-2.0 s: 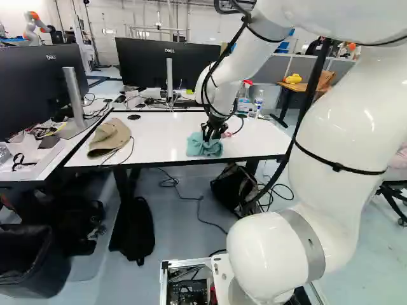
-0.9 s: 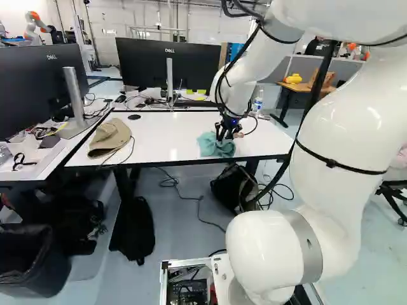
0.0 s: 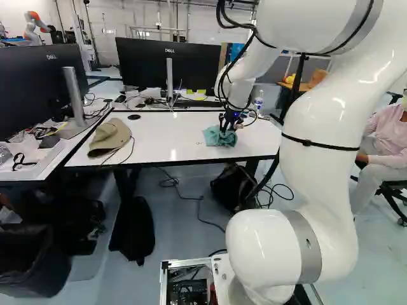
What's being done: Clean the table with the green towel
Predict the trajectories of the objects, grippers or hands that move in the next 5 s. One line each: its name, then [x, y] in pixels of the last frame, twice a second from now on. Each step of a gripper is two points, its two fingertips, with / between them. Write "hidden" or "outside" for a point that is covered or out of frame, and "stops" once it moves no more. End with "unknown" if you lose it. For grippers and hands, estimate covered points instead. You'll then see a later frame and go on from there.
green towel: [220, 137] [214, 134] [208, 136] [204, 141] [202, 145] [200, 147] [194, 145] [185, 147] [180, 150] [183, 149] [191, 144]
robot's right gripper: [223, 138]/[226, 138] [216, 135]/[220, 136] [209, 137]/[213, 137] [206, 142]/[209, 142] [204, 148]/[207, 148] [203, 149]/[207, 149] [195, 141]/[199, 141] [186, 144]/[190, 144] [181, 149]/[184, 148] [181, 148]/[185, 147] [191, 140]/[195, 139]

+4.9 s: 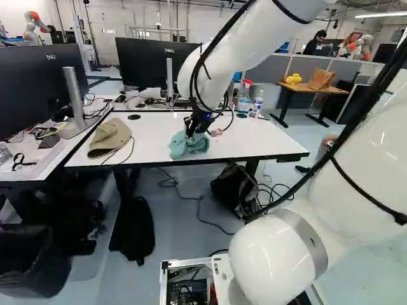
green towel: [189, 144] [199, 141] [208, 137] [212, 135] [212, 138] [211, 140] [212, 140] [215, 138] [211, 134] [204, 133] [198, 137]
robot's right gripper: [189, 141]/[193, 140] [200, 138]/[204, 138] [209, 135]/[213, 135] [214, 132]/[218, 132] [214, 136]/[217, 137] [213, 141]/[217, 141] [214, 142]/[218, 142] [219, 139]/[223, 140] [214, 135]/[217, 135] [206, 135]/[209, 135] [200, 139]/[203, 139]

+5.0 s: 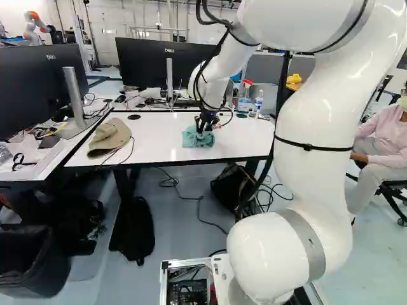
green towel: [198, 137] [196, 142] [203, 145] [212, 144] [218, 141] [216, 138] [208, 136] [200, 137] [193, 140] [192, 142] [199, 144]
robot's right gripper: [200, 139]/[203, 139] [199, 144]/[202, 144] [206, 146]/[210, 146] [215, 146]/[219, 146] [223, 143]/[227, 144] [219, 139]/[223, 139] [211, 138]/[214, 138] [202, 138]/[205, 138] [193, 140]/[196, 139] [192, 145]/[196, 144] [200, 147]/[204, 147]

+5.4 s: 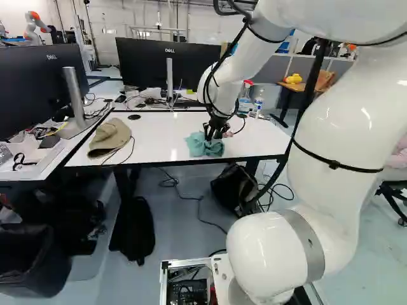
green towel: [205, 146] [203, 144] [196, 140] [187, 141] [178, 144] [175, 144] [179, 139] [188, 129] [191, 124] [188, 120] [181, 116]
robot's right gripper: [209, 147]/[212, 147] [208, 143]/[212, 142] [198, 138]/[202, 138] [188, 139]/[192, 138] [179, 142]/[182, 141] [175, 143]/[179, 142] [180, 137]/[183, 136] [189, 126]/[193, 126] [192, 121]/[196, 121] [189, 117]/[192, 117] [182, 114]/[186, 113]

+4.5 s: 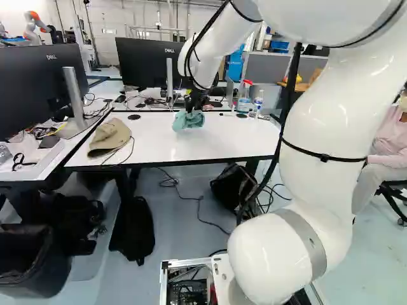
green towel: [188, 120] [182, 116] [176, 113] [170, 111] [168, 119] [167, 125] stops
robot's right gripper: [189, 117]/[193, 117] [183, 114]/[186, 114] [177, 111]/[180, 110] [171, 108]/[174, 108] [164, 107]/[177, 106] [160, 106]/[182, 105] [160, 109]/[183, 107] [162, 113]/[186, 111] [166, 117]/[190, 114] [170, 121]/[196, 119] [175, 126]/[201, 123]

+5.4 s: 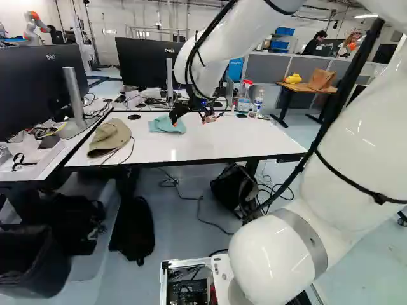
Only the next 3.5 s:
robot's right gripper: [175, 126]/[202, 123] [177, 127]/[204, 124] [182, 129]/[208, 126] [188, 131]/[213, 129] [195, 134]/[221, 132] [201, 136]/[228, 135] [206, 138]/[233, 137] [208, 139]/[236, 139]

